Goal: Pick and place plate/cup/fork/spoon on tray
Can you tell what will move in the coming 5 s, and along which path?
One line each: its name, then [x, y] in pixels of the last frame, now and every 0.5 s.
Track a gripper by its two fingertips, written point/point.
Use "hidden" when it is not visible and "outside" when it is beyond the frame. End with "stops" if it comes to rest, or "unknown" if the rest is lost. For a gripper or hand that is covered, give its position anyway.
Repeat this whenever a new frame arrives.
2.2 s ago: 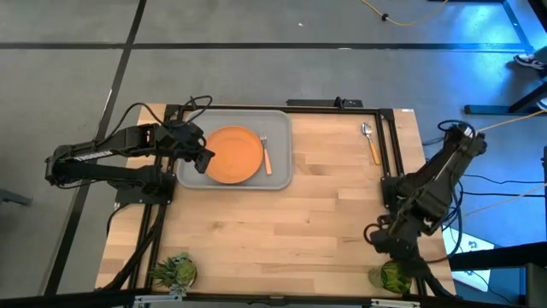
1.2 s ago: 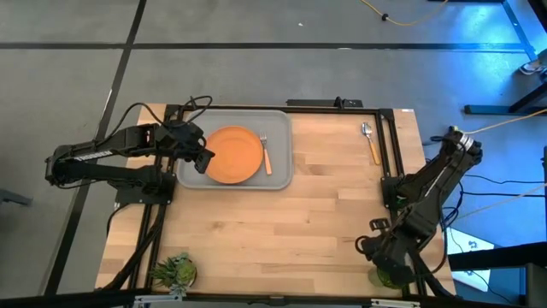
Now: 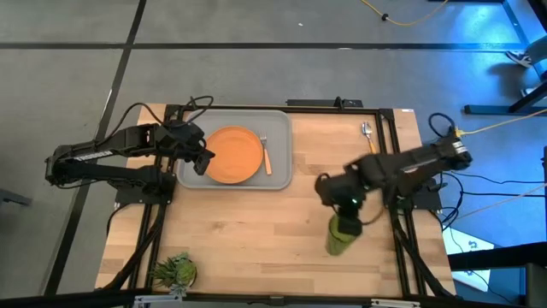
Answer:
green cup: [343, 234] [299, 205] [282, 197] stops
robot's left gripper: [215, 155]/[215, 155] [215, 155]/[215, 155] [213, 153]/[213, 153] [212, 153]/[212, 153] [212, 153]/[212, 153] [212, 150]/[212, 150] [228, 144]/[228, 144] [258, 166]/[258, 166] [269, 170]/[268, 170] [270, 181]/[268, 185] [272, 193]/[269, 195]
robot's right gripper: [342, 219]/[342, 218] [294, 188]/[294, 187] [279, 188]/[278, 187] [277, 189]/[275, 185] [279, 187]/[277, 183] [284, 187]/[282, 182] [294, 181]/[293, 175] [304, 177]/[303, 171] [312, 177]/[310, 171] stops

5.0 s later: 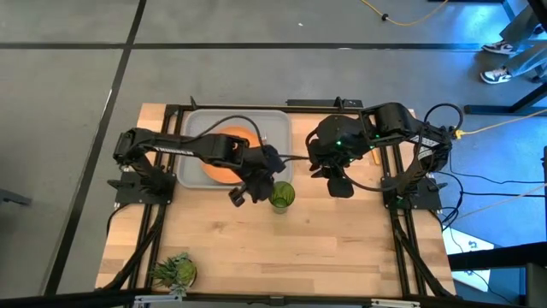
green cup: [281, 197] [280, 197] [280, 197] [281, 193] hidden [240, 112] [204, 83] [192, 102] [194, 112] [195, 117] [196, 119]
robot's left gripper: [272, 193]/[269, 195] [271, 198]/[268, 200] [271, 200]/[267, 202] [272, 197]/[271, 197] [254, 159]/[254, 159] [241, 115]/[241, 115] [212, 84]/[212, 84] [197, 107]/[197, 107] [200, 112]/[200, 112] [205, 118]/[205, 118] [203, 119]/[205, 121]
robot's right gripper: [312, 177]/[311, 171] [312, 177]/[311, 171] [312, 178]/[311, 172] [312, 178]/[311, 172] [312, 177]/[310, 171] [312, 178]/[310, 172] [310, 169]/[309, 163] [307, 142]/[309, 136] stops

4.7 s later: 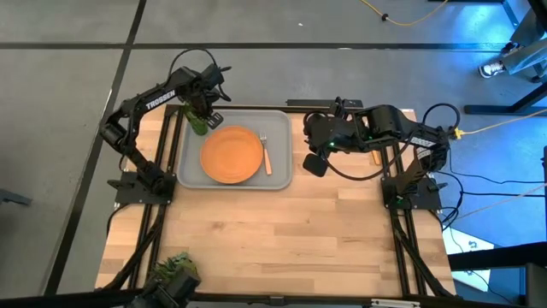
robot's left gripper: [205, 119]/[205, 119] [202, 120]/[204, 122] [199, 121]/[201, 123] [198, 109]/[200, 111] [204, 96]/[206, 98] [198, 98]/[200, 100] [200, 99]/[201, 102] [212, 102]/[214, 105] [222, 101]/[223, 104] [223, 98]/[225, 101] [220, 94]/[222, 96]
robot's right gripper: [305, 141]/[308, 136] [305, 141]/[308, 136] [305, 141]/[308, 136] [305, 144]/[307, 138] [313, 127]/[316, 122] [328, 93]/[333, 91] [356, 117]/[361, 117] [362, 142]/[367, 142] [368, 143]/[373, 143] stops

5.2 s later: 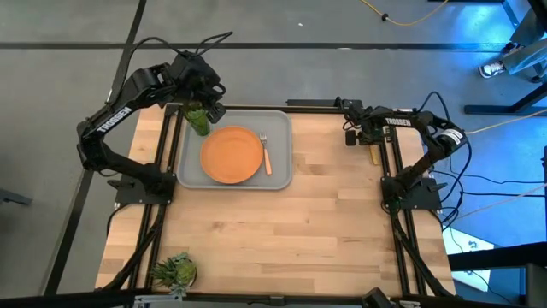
spoon with yellow handle: [371, 143] [368, 144] [359, 147] [358, 147] [358, 147] [358, 147] [357, 147] [356, 149] [351, 148] [344, 149] [320, 144]
robot's right gripper: [368, 143]/[373, 142] [368, 144]/[369, 144] [358, 144]/[358, 144] [351, 142]/[352, 142] [353, 139]/[358, 138] [354, 141]/[360, 140] [355, 144]/[359, 143] [354, 144]/[355, 144] [349, 142]/[349, 142] [344, 146]/[344, 146] [318, 138]/[318, 138]

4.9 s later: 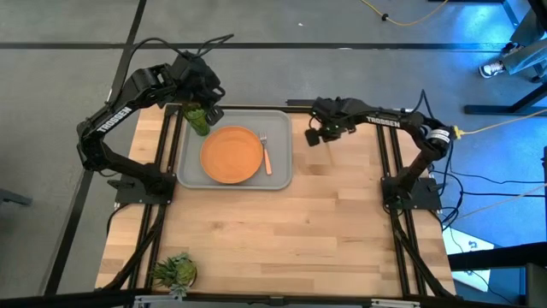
spoon with yellow handle: [327, 145] [289, 143] [280, 148] [281, 148] [278, 149] [274, 151] [274, 151] [275, 150] [276, 150] stops
robot's right gripper: [325, 139]/[325, 139] [289, 138]/[289, 138] [278, 142]/[278, 142] [279, 143]/[280, 142] [279, 142]/[280, 141] [269, 133]/[269, 132] [268, 147]/[268, 147] [270, 148]/[270, 148] [270, 147]/[270, 147] stops

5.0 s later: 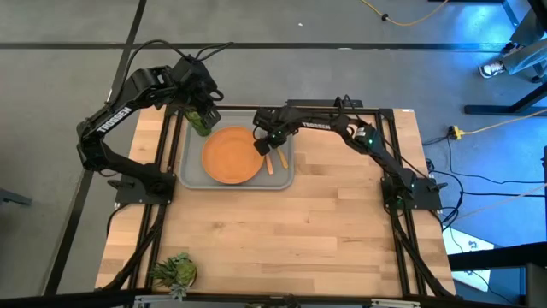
orange plate: [233, 155] [228, 157] [226, 157] stops
robot's right gripper: [273, 144]/[273, 144] [263, 154]/[263, 154] [257, 150]/[257, 150] [257, 156]/[257, 156] [258, 159]/[258, 159] [256, 159]/[256, 159] [258, 157]/[258, 157] [262, 155]/[262, 155] [265, 153]/[265, 153] [248, 146]/[248, 146] [245, 155]/[245, 155]

